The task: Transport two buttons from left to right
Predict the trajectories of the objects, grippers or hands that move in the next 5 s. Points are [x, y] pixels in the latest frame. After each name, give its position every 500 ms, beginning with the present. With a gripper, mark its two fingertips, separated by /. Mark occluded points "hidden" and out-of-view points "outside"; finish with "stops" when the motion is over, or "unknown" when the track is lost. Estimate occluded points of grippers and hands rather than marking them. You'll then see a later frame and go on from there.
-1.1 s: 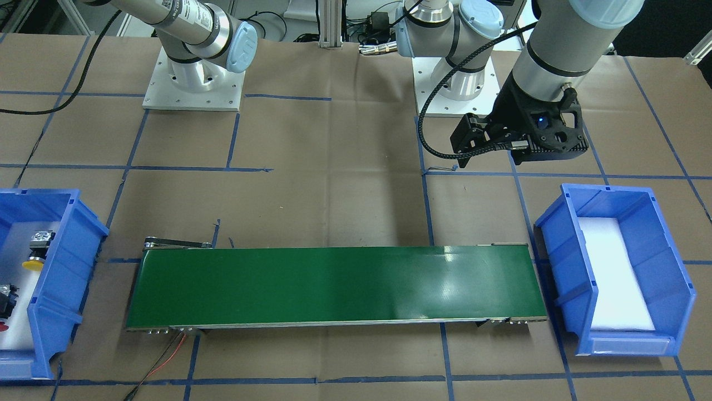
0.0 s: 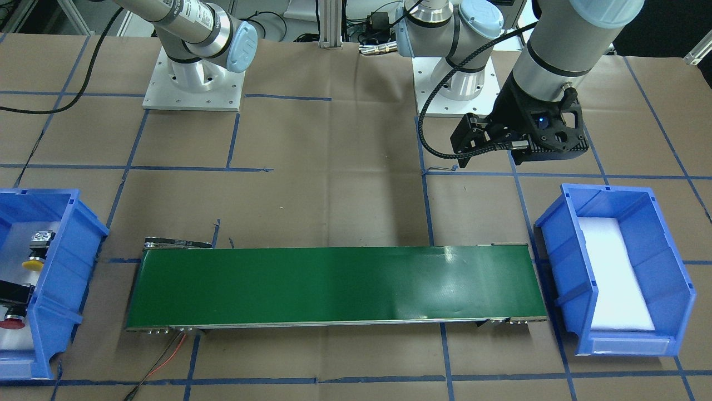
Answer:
robot's right gripper: [31, 303]/outside outside outside [102, 167]/[42, 162] [158, 141]/[101, 137] [192, 138]/[136, 136] [197, 144]/[141, 142] stops

